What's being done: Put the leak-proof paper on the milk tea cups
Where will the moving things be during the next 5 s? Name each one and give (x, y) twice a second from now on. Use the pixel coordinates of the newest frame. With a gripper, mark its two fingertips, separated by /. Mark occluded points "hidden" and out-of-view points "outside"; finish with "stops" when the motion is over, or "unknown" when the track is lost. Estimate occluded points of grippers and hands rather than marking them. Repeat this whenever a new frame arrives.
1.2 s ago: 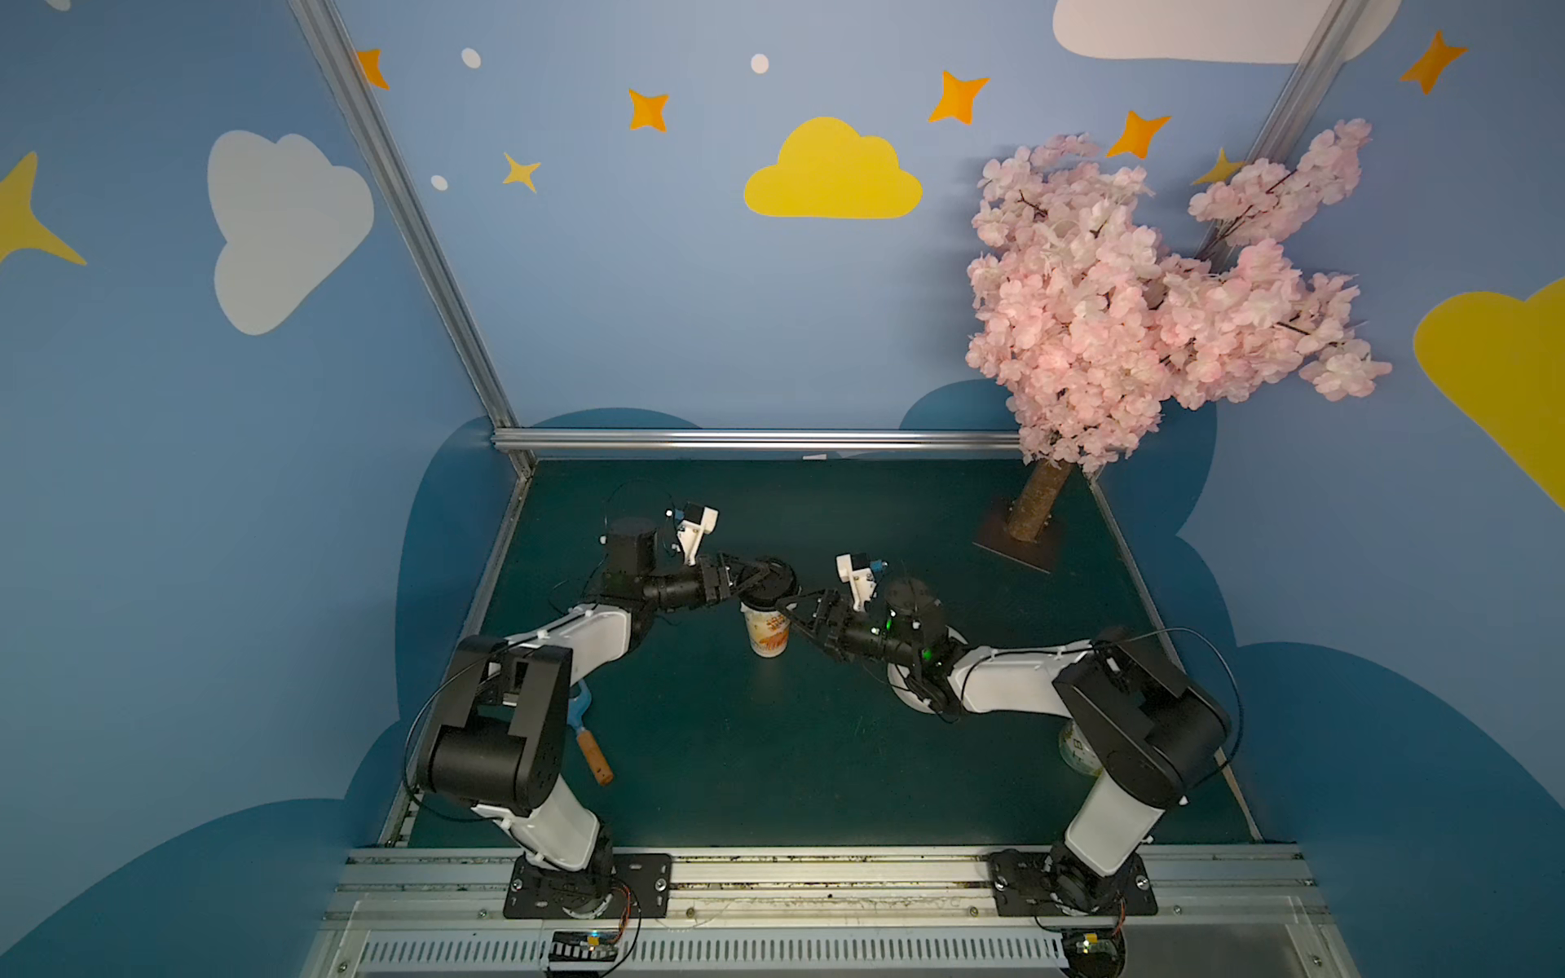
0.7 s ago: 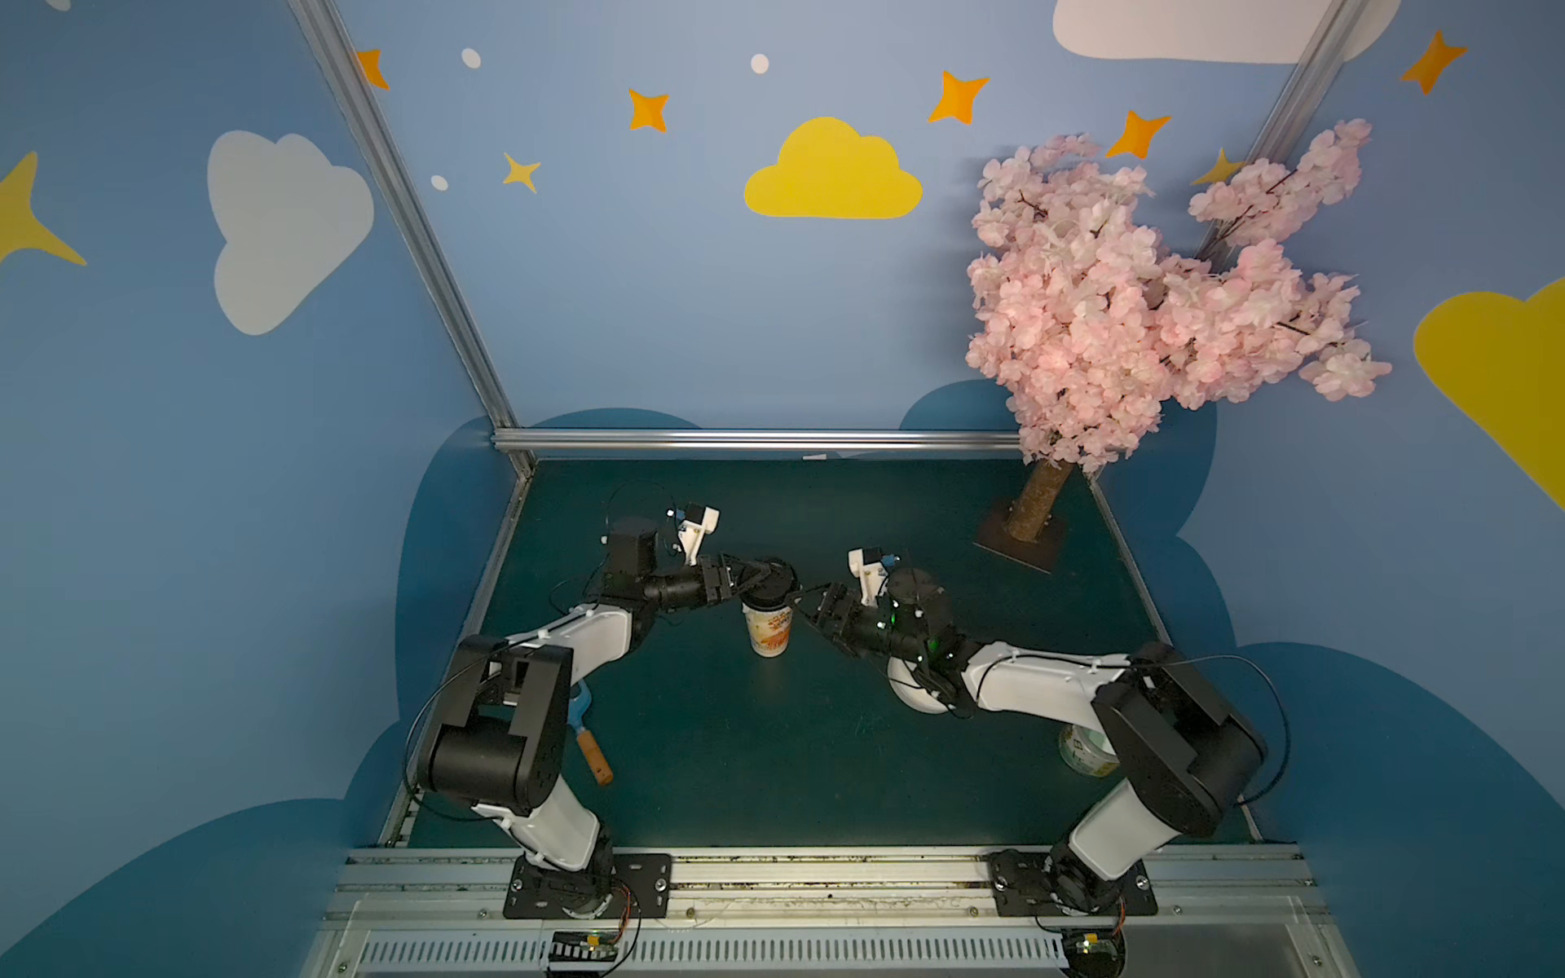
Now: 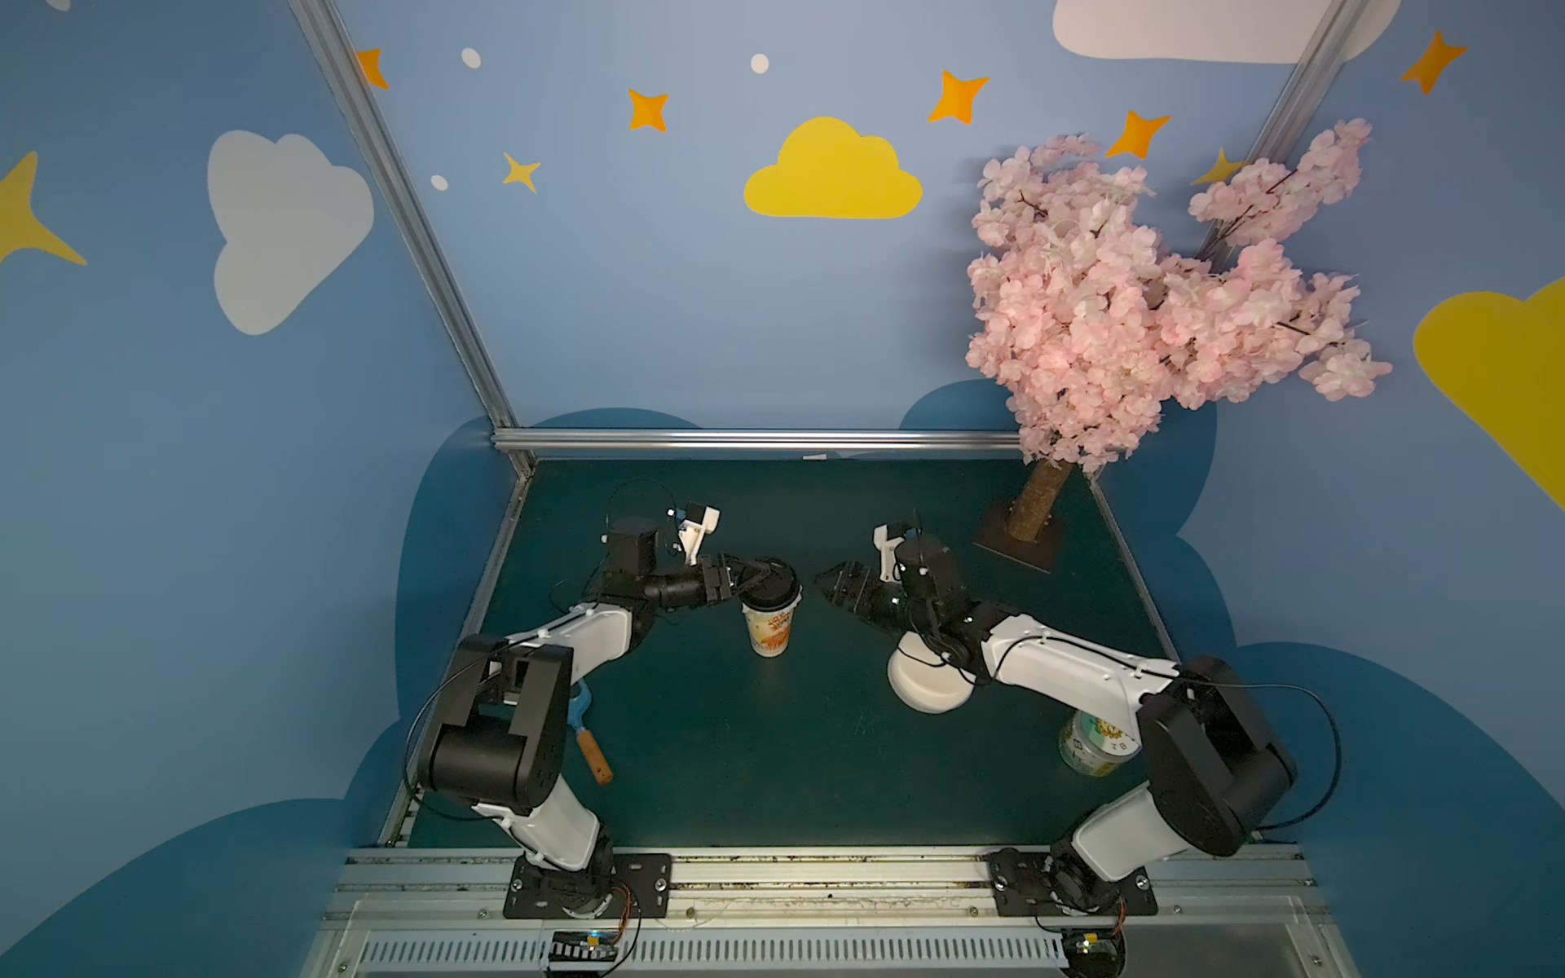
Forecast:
left gripper: (768, 577)/(763, 565) (768, 577)/(763, 567) (768, 577)/(763, 567) (764, 577)/(759, 564) (759, 577)/(754, 562) (755, 573)/(747, 558) (751, 565)/(741, 546) (670, 606)/(666, 566) (651, 636)/(645, 599) (663, 638)/(663, 599) (663, 638)/(663, 599)
right gripper: (814, 587)/(826, 570) (800, 582)/(809, 570) (797, 582)/(805, 570) (797, 586)/(805, 572) (796, 583)/(804, 568) (798, 578)/(805, 560) (827, 570)/(821, 546) (969, 604)/(978, 563) (1005, 645)/(1011, 613) (984, 640)/(988, 609) (988, 628)/(988, 599)

